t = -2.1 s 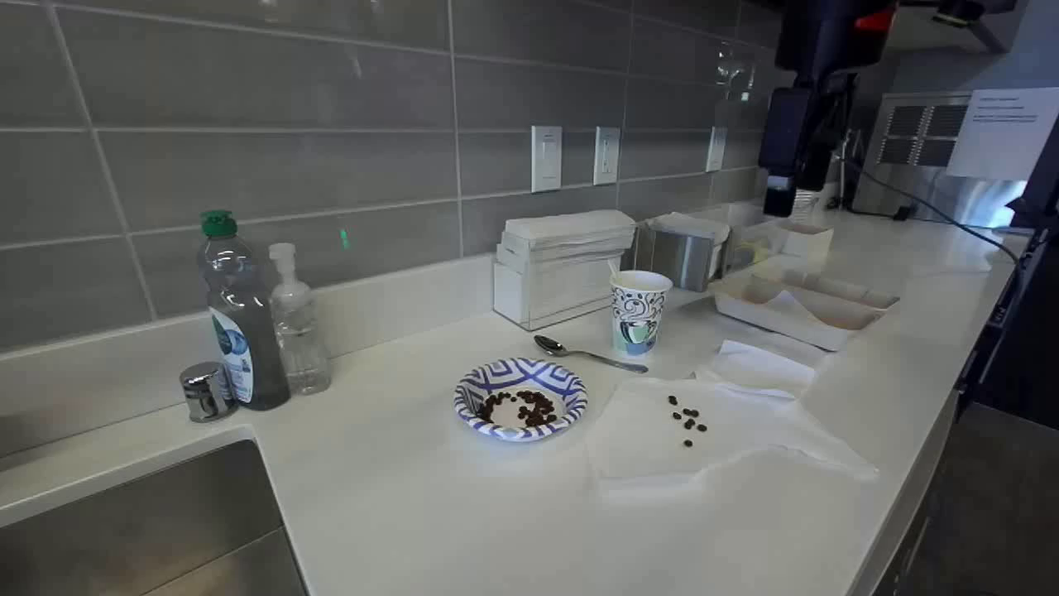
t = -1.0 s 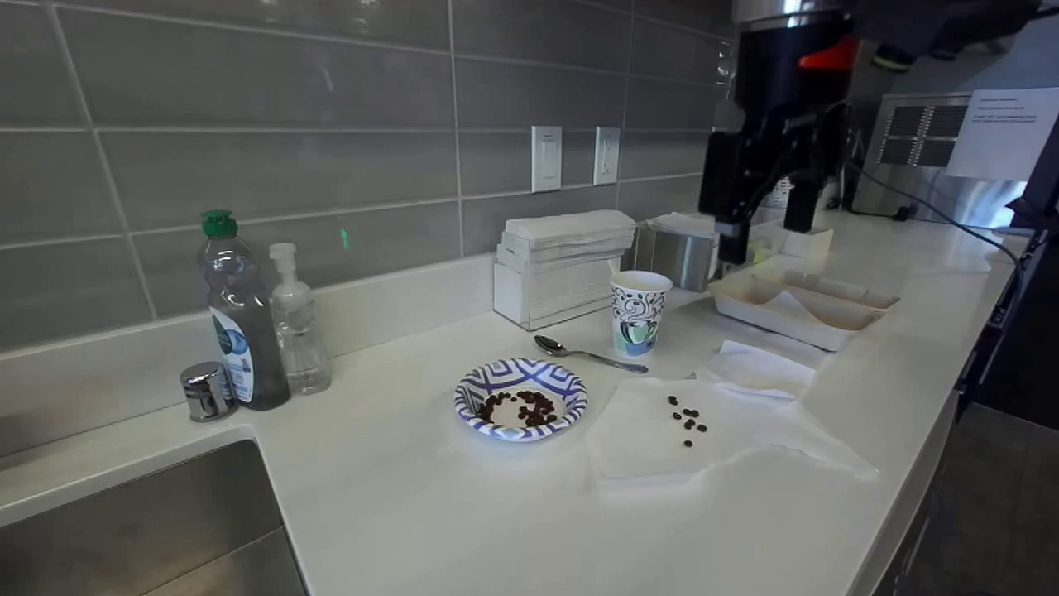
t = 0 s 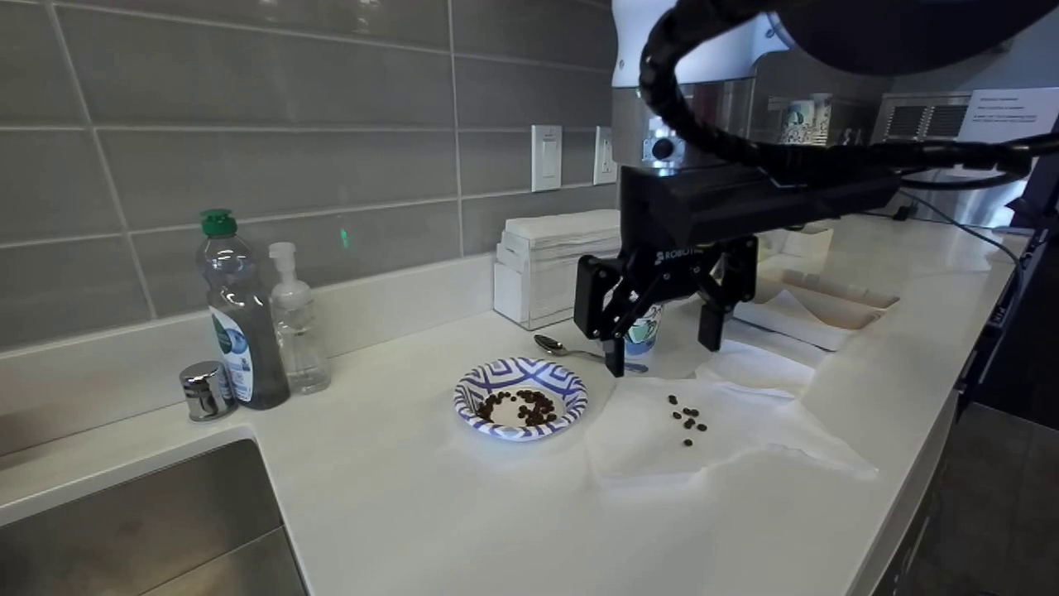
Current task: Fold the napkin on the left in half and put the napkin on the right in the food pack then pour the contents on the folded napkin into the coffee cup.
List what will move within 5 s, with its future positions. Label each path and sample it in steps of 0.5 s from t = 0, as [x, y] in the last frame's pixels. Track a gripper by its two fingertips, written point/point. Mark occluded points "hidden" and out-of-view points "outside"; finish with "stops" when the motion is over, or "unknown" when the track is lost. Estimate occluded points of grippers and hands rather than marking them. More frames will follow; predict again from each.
large white napkin: [703, 430] [703, 430] [703, 430] [703, 430] [712, 431] [720, 432] [702, 432] [684, 458] [707, 474] [719, 474] [724, 458]
loose coffee beans: [687, 419] [687, 419] [687, 419] [687, 419] [695, 419] [703, 419] [680, 424] [661, 446] [672, 459] [685, 461] [695, 452]
gripper: [704, 344]/[619, 369] [690, 387]/[607, 415] [654, 425]/[579, 455] [630, 445]/[579, 472] [617, 457]/[596, 469] [628, 463]/[628, 464] [599, 440]/[598, 440] [584, 473]/[583, 473] [624, 514]/[623, 515] [645, 515]/[645, 515] [699, 476]/[699, 477]

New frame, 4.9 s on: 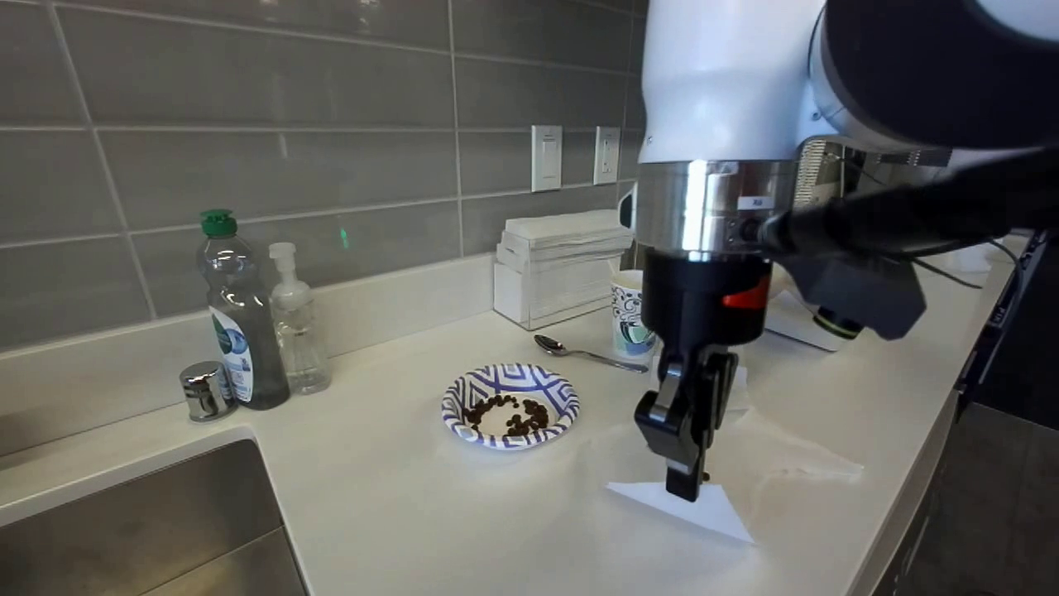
large white napkin: [725, 464] [721, 444] [718, 427] [713, 422] [719, 419] [726, 416] [725, 419] [723, 423] [716, 424] [699, 421] [691, 421]
small white napkin: [756, 371] [756, 371] [756, 371] [756, 371] [756, 372] [756, 372] [756, 375] [755, 379] [751, 380] [739, 379] [734, 379]
gripper: [681, 489]/[681, 490] [728, 413]/[727, 413] [748, 370]/[747, 370] [746, 386]/[746, 386] [760, 418]/[759, 418] [763, 418]/[762, 418] [780, 423]/[772, 424] [796, 417]/[760, 425] [795, 420]/[759, 428] [764, 417]/[731, 423] [743, 418]/[730, 420]

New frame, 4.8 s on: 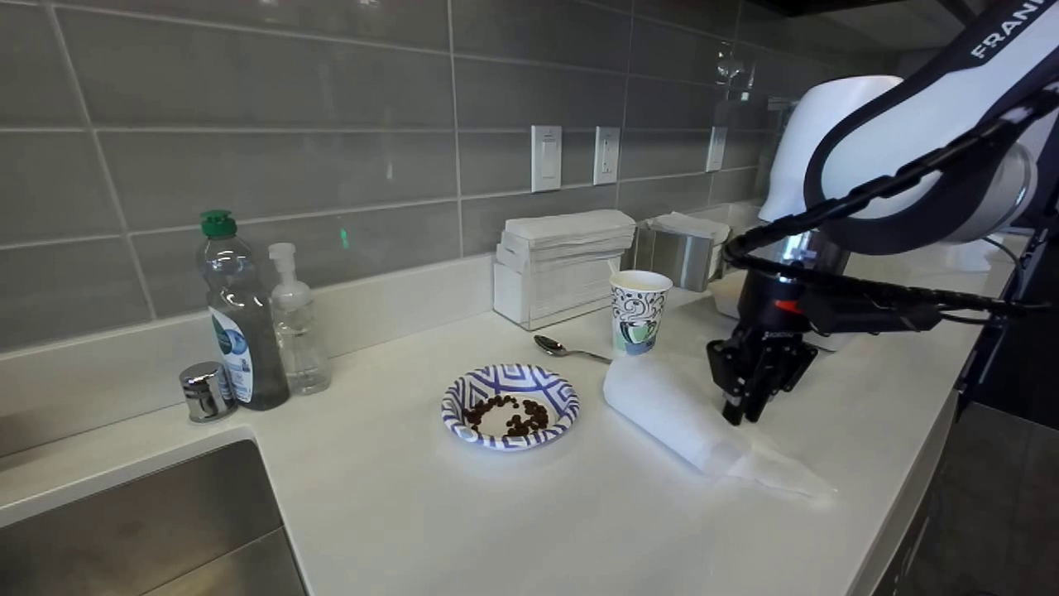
small white napkin: [735, 379] [733, 379] [731, 378] [729, 377] [730, 371] [736, 351] [741, 332] [753, 317] [769, 304] [780, 270] [812, 251]
gripper: [748, 418]/[731, 420] [739, 419]/[729, 420] [730, 424]/[729, 424] [729, 424]/[728, 424] [742, 408]/[742, 408] [756, 397]/[756, 398] [765, 354]/[764, 354] [781, 316]/[780, 316] [785, 303]/[784, 303] [777, 258]/[777, 258] [819, 207]/[819, 207]

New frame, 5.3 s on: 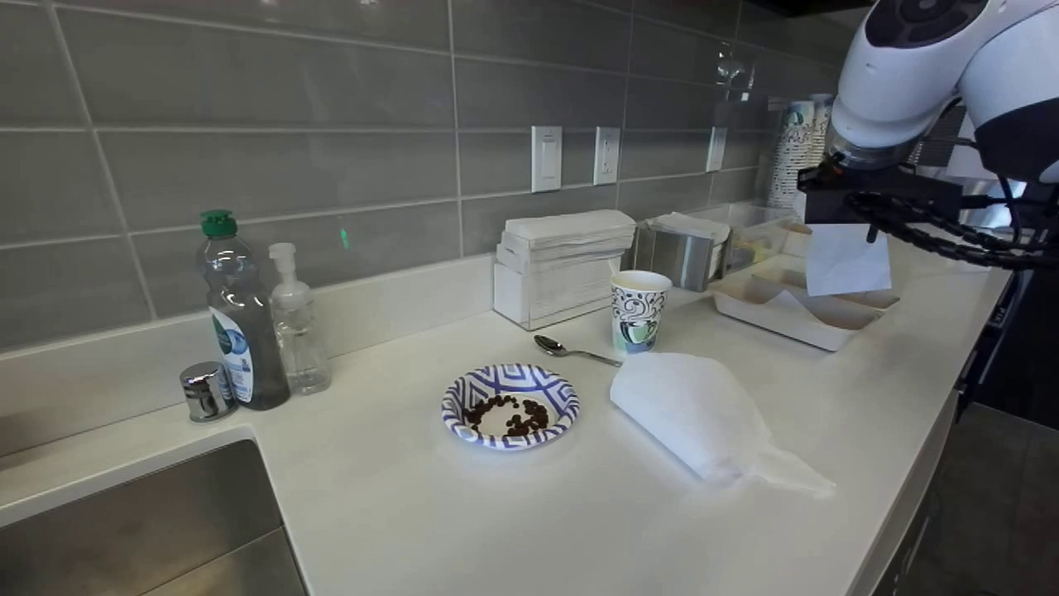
small white napkin: [847, 253] [833, 289] [834, 296] [836, 301] stops
gripper: [840, 204]/[840, 204] [823, 252]/[817, 252] [813, 262]/[771, 265] [804, 290]/[745, 295] [790, 345]/[736, 355] [800, 324]/[745, 335] [785, 336]/[734, 345] [798, 355]/[750, 368] [796, 378]/[752, 396] [783, 394]/[741, 412] [768, 399]/[728, 413]

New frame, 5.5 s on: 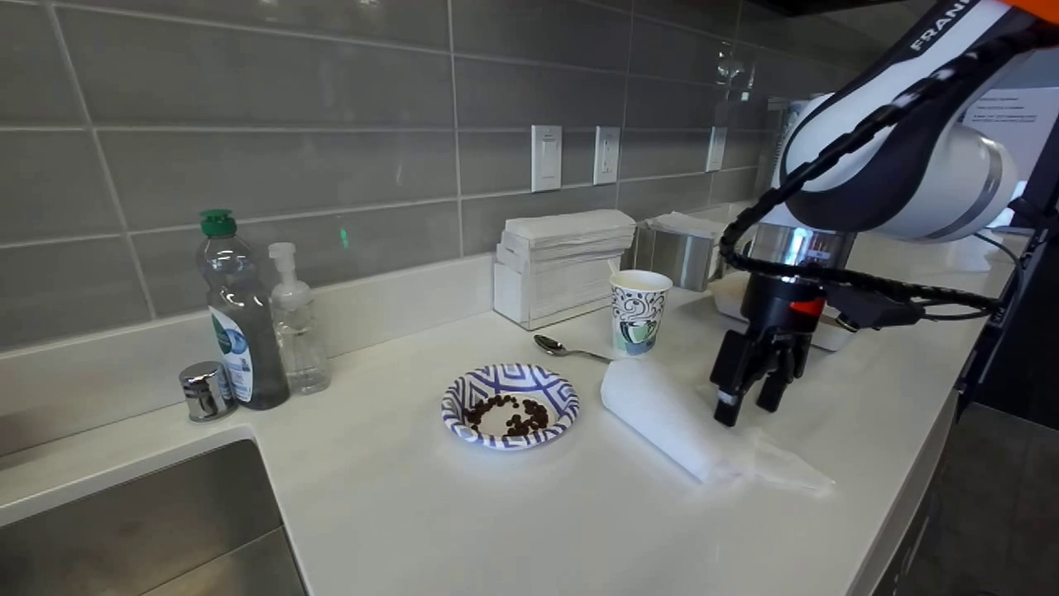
large white napkin: [693, 424] [693, 426] [687, 430] [679, 430] [671, 430] [667, 427] [665, 420] [668, 418] [682, 407] [698, 388] [716, 374]
gripper: [764, 411]/[727, 423] [762, 419]/[727, 431] [753, 424]/[718, 439] [728, 428]/[700, 443] [713, 432]/[692, 444] [699, 432]/[687, 440] [698, 416]/[690, 423] [699, 414]/[696, 417] [707, 389]/[707, 390] [721, 362]/[720, 363] [728, 351]/[728, 351]

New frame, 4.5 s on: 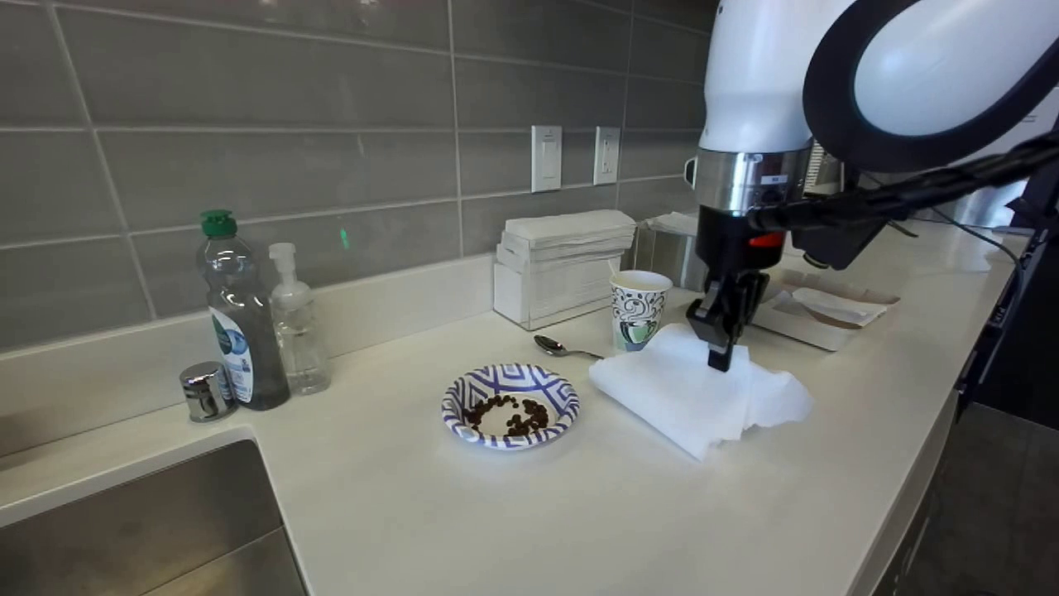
large white napkin: [697, 389] [715, 375] [725, 363] [731, 333] [739, 293] [737, 281] [729, 265] [720, 252] [707, 232] [686, 226] [672, 219]
gripper: [720, 364]/[719, 365] [728, 351]/[728, 352] [734, 337]/[733, 338] [739, 305]/[738, 305] [748, 260]/[747, 261] [744, 247]/[743, 248] [740, 233]/[739, 234] [733, 222]/[732, 222] [722, 203]/[721, 203] [700, 201]/[698, 201] [687, 194]/[686, 194]

